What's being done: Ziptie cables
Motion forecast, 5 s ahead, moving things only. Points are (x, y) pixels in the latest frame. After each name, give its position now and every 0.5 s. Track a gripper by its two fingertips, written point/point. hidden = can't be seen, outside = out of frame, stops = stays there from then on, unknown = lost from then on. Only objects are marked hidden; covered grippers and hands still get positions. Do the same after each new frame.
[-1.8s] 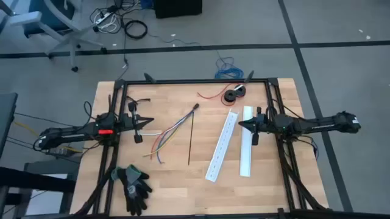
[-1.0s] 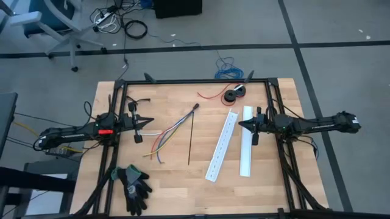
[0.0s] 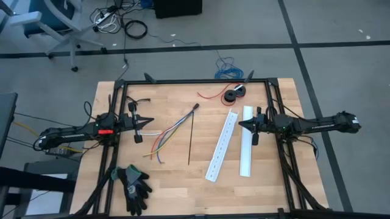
robot's left gripper: (154, 119)/(154, 120) (154, 119)/(154, 120) (154, 119)/(154, 120) (154, 119)/(154, 120) (157, 119)/(157, 122) (164, 115)/(165, 120) (185, 120)/(187, 124) (196, 121)/(199, 124) (193, 117)/(198, 120) stops

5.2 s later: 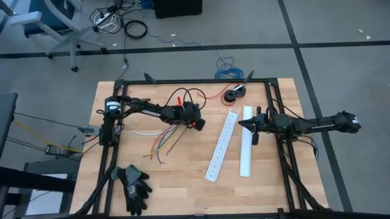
black zip tie: (183, 133) (182, 139) (183, 142) (179, 146) (176, 148) (176, 146) stops
robot's left gripper: (195, 118)/(195, 118) (198, 124)/(198, 124) (203, 127)/(203, 127) (197, 131)/(197, 131) (190, 132)/(190, 132) (191, 129)/(191, 129) (191, 127)/(191, 127) stops
robot's right gripper: (238, 122)/(238, 122) (238, 122)/(238, 122) (238, 122)/(238, 122) (238, 121)/(238, 121) (239, 118)/(239, 118) (232, 128)/(232, 128) (213, 131)/(213, 131) (201, 130)/(201, 130) stops

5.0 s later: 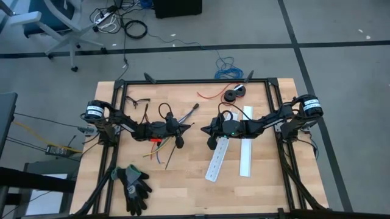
black zip tie: (177, 144) (177, 144) (179, 143) (179, 139) (179, 138) (180, 137) (179, 136) (179, 137) (180, 138) (184, 138) (186, 139)
robot's left gripper: (191, 126)/(191, 126) (192, 127)/(192, 127) (191, 124)/(191, 124) (191, 120)/(191, 120) (193, 119)/(193, 119) (192, 118)/(192, 118) (191, 118)/(191, 118) (190, 118)/(190, 118) (191, 117)/(191, 117) (191, 117)/(191, 117) (192, 119)/(193, 121)
robot's right gripper: (200, 129)/(201, 129) (200, 129)/(200, 129) (200, 126)/(200, 126) (200, 123)/(200, 122) (194, 119)/(196, 118) (191, 118)/(192, 117) stops

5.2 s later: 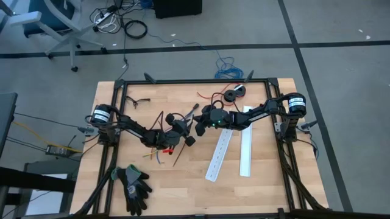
black zip tie: (186, 140) (188, 147) (189, 149) (189, 151) (193, 152) stops
robot's left gripper: (190, 119)/(193, 122) (187, 127)/(189, 131) (188, 127)/(189, 131) stops
robot's right gripper: (193, 118)/(193, 118) (191, 123)/(191, 123) (190, 126)/(190, 126) (189, 127)/(189, 127) (189, 128)/(189, 128) (188, 128)/(188, 128) (191, 127)/(191, 124) (189, 134)/(189, 131) (188, 134)/(188, 131) stops

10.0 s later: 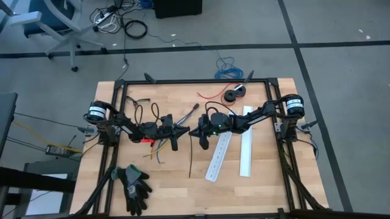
black zip tie: (191, 151) (190, 152) (189, 153) (189, 152) (192, 149) (194, 146) (193, 145) (194, 143) (195, 141) (193, 140) (193, 139)
robot's left gripper: (190, 128)/(190, 128) (187, 130)/(187, 130) (185, 129)/(185, 129) (185, 127)/(185, 127) (189, 125)/(189, 125) (190, 122)/(190, 122) (189, 120)/(189, 120) (191, 120)/(191, 120) (190, 115)/(190, 115) (189, 114)/(189, 114) (189, 112)/(189, 112)
robot's right gripper: (188, 134)/(188, 134) (189, 137)/(189, 135) (190, 139)/(190, 135) (189, 140)/(188, 137) (190, 137)/(188, 135) (193, 139)/(191, 137) (191, 135)/(190, 134) (192, 133)/(190, 133) (192, 141)/(190, 141) (193, 150)/(191, 150) (192, 155)/(191, 155)

